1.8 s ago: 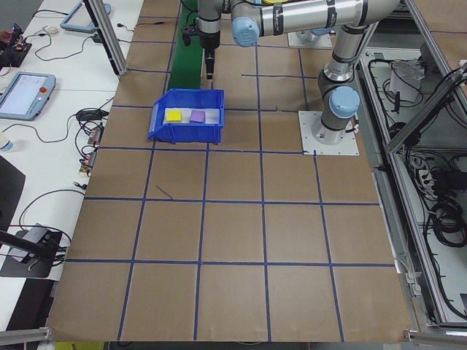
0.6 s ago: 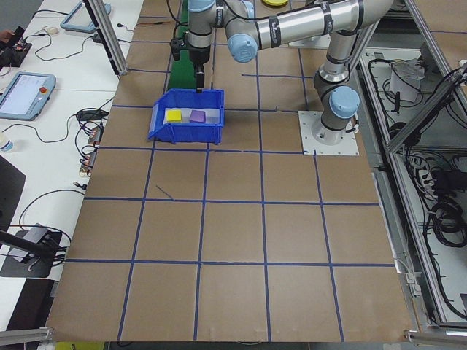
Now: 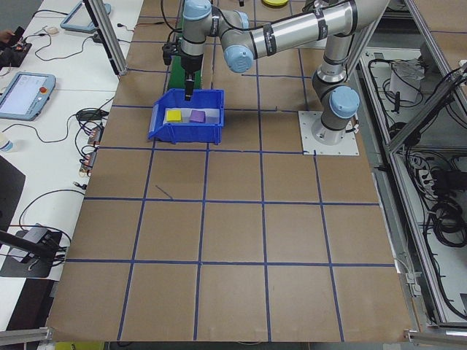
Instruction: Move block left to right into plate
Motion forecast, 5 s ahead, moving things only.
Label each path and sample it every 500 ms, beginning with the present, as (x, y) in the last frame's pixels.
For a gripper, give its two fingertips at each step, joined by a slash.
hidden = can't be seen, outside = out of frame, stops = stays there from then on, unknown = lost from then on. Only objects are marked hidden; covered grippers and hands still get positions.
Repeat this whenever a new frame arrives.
purple block: (198, 116) (198, 116) (198, 116) (198, 116) (198, 116) (198, 116) (198, 116) (197, 116) (195, 115) (186, 97) (176, 75)
left gripper: (188, 101)/(188, 93) (186, 104)/(186, 97) (182, 108)/(183, 101) (179, 113)/(180, 105) (182, 117)/(182, 109) (187, 120)/(187, 112) (190, 122)/(191, 113) (192, 122)/(193, 113) (194, 122)/(195, 113) (188, 105)/(189, 95) (180, 84)/(181, 74)
right gripper: (242, 7)/(242, 2) (249, 16)/(248, 11) (247, 13)/(246, 9) (244, 10)/(243, 5) stops

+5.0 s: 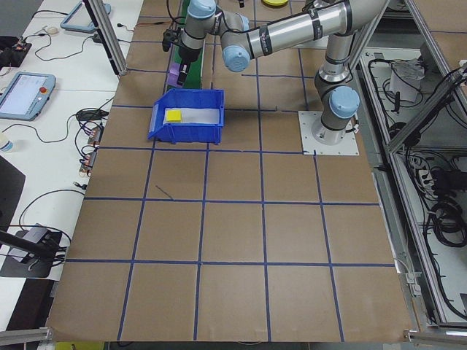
purple block: (176, 75) (176, 74) (177, 73) (178, 74) (180, 75) (181, 73) (182, 70) (182, 68) hidden hidden hidden
yellow block: (174, 116) (174, 116) (174, 116) (174, 116) (174, 116) (174, 116) (174, 116) (173, 115) (172, 111) (170, 106) (171, 93)
left gripper: (180, 84)/(181, 74) (180, 83)/(181, 72) (180, 82)/(182, 71) (181, 83)/(182, 72) (181, 87)/(182, 74) (175, 96)/(176, 85) (168, 106)/(170, 95) (163, 114)/(165, 104) (165, 112)/(167, 102) (167, 110)/(168, 100) (170, 99)/(171, 89)

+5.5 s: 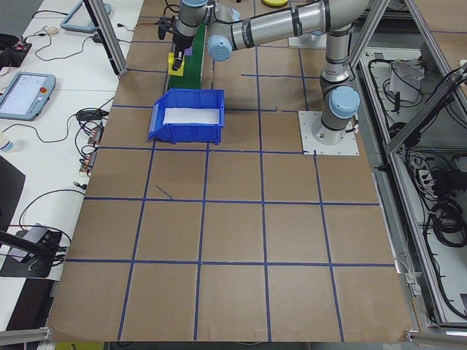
purple block: (186, 49) hidden hidden hidden hidden hidden hidden (190, 16) (190, 12) (191, 8) (191, 5)
yellow block: (176, 64) (177, 67) (178, 69) (178, 66) (179, 62) (180, 58) (181, 53) (182, 49) (182, 46) (183, 42) (184, 38)
left gripper: (175, 70)/(177, 61) (176, 72)/(178, 63) (178, 73)/(179, 65) (184, 73)/(185, 63) (192, 72)/(192, 62) (196, 73)/(196, 64) (199, 74)/(200, 66) (203, 75)/(204, 67) stops

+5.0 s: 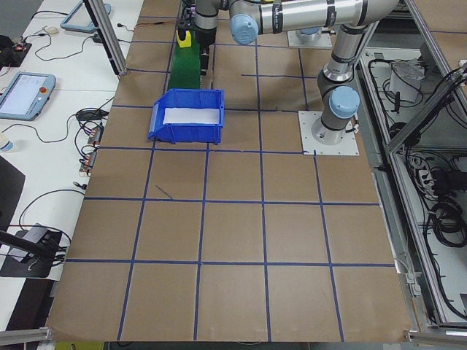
yellow block: (184, 39) (185, 34) (186, 30) (186, 26) (187, 22) (188, 19) (189, 15) (189, 11) (190, 8) hidden hidden

